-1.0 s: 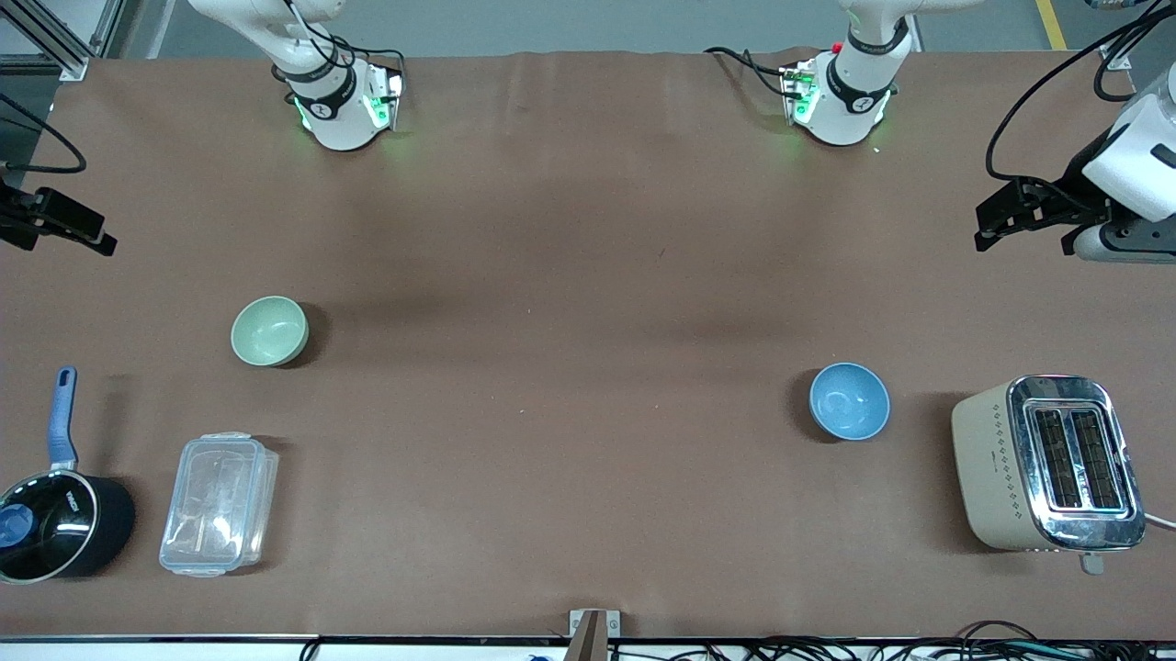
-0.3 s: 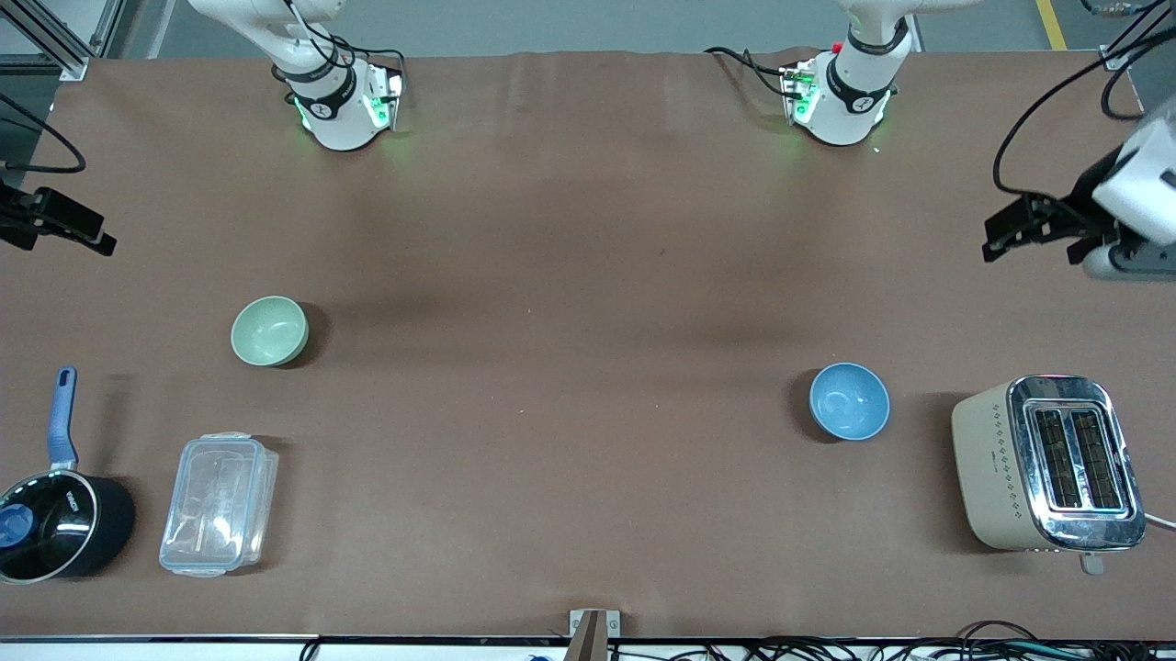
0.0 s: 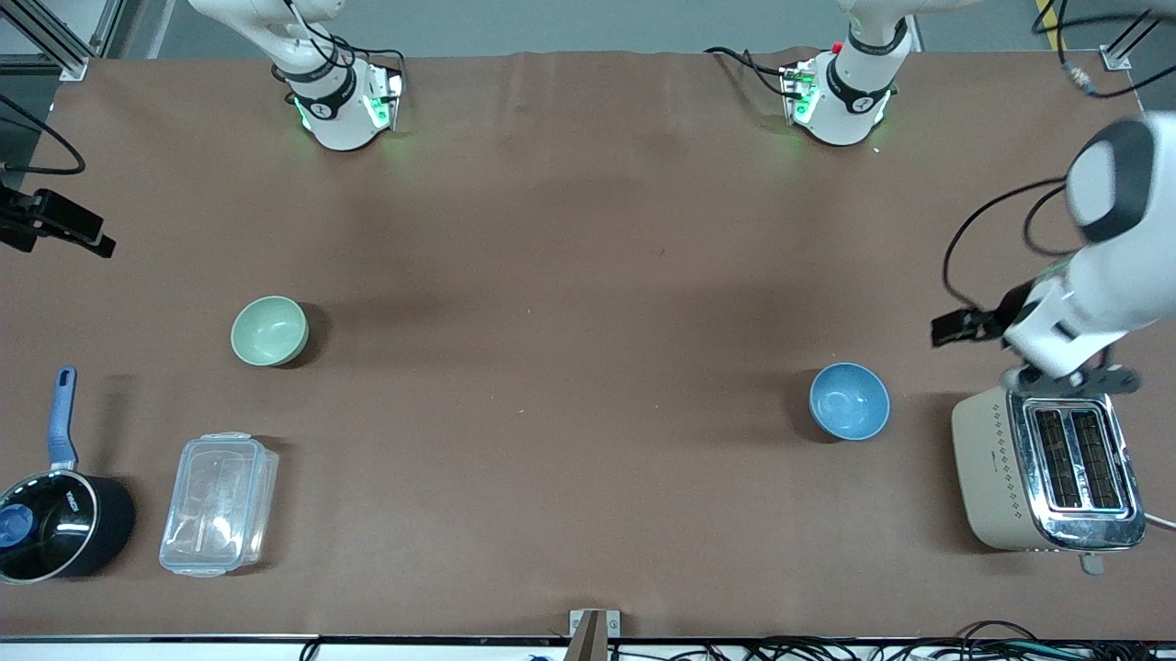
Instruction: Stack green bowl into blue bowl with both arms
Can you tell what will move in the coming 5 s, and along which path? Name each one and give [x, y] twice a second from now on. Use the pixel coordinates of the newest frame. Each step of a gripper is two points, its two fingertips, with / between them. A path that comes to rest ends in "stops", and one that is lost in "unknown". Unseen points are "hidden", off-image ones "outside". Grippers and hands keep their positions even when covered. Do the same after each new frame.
green bowl: [268, 330] [268, 330] [268, 330] [268, 330] [268, 330] [268, 330] [275, 332] [338, 330] [411, 327] [485, 328] [531, 335]
blue bowl: [849, 400] [849, 400] [849, 400] [842, 399] [800, 402] [651, 358] [569, 338] [560, 336] stops
robot's left gripper: [938, 338]/[1003, 339] [874, 379]/[925, 379] [858, 391]/[900, 391] [868, 400]/[875, 400] [839, 406]/[841, 406] [677, 358]/[679, 358] [598, 335]/[601, 335] [587, 357]/[613, 353] [698, 410]/[755, 396] [862, 379]/[929, 365] [943, 302]/[1022, 294]
robot's right gripper: [36, 245]/[109, 250] [95, 287]/[158, 293] [183, 309]/[236, 315] [185, 309]/[232, 311] [219, 315]/[255, 314] [233, 319]/[262, 319] [243, 323]/[261, 324] [267, 319]/[269, 319] [347, 316]/[349, 316] [465, 310]/[467, 311] [511, 318]/[513, 319]

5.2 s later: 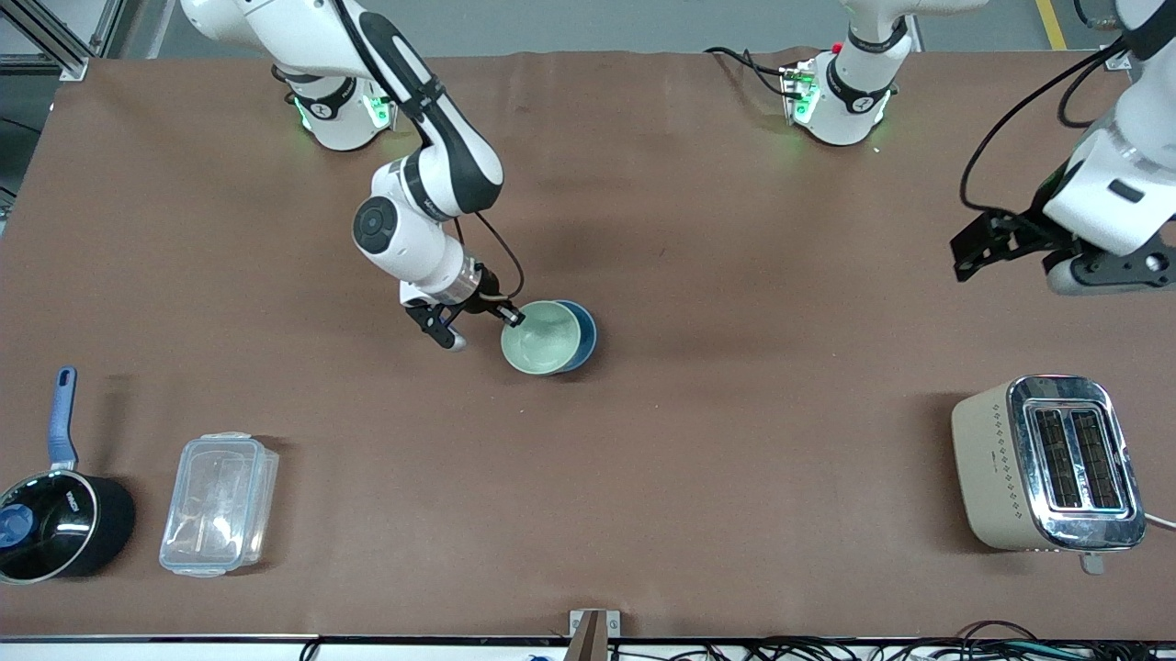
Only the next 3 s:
robot's left gripper: [959, 277]/[1040, 273] [989, 234]/[1070, 232] [988, 234]/[1068, 232] [995, 238]/[1075, 235] [984, 238]/[1063, 237] [968, 234]/[1045, 237] [976, 233]/[1054, 236]
robot's right gripper: [518, 318]/[519, 319] [528, 313]/[530, 314] [534, 308]/[537, 310] [529, 307]/[550, 327] [341, 317]/[376, 345] [142, 261]/[192, 278] [72, 218]/[140, 228]

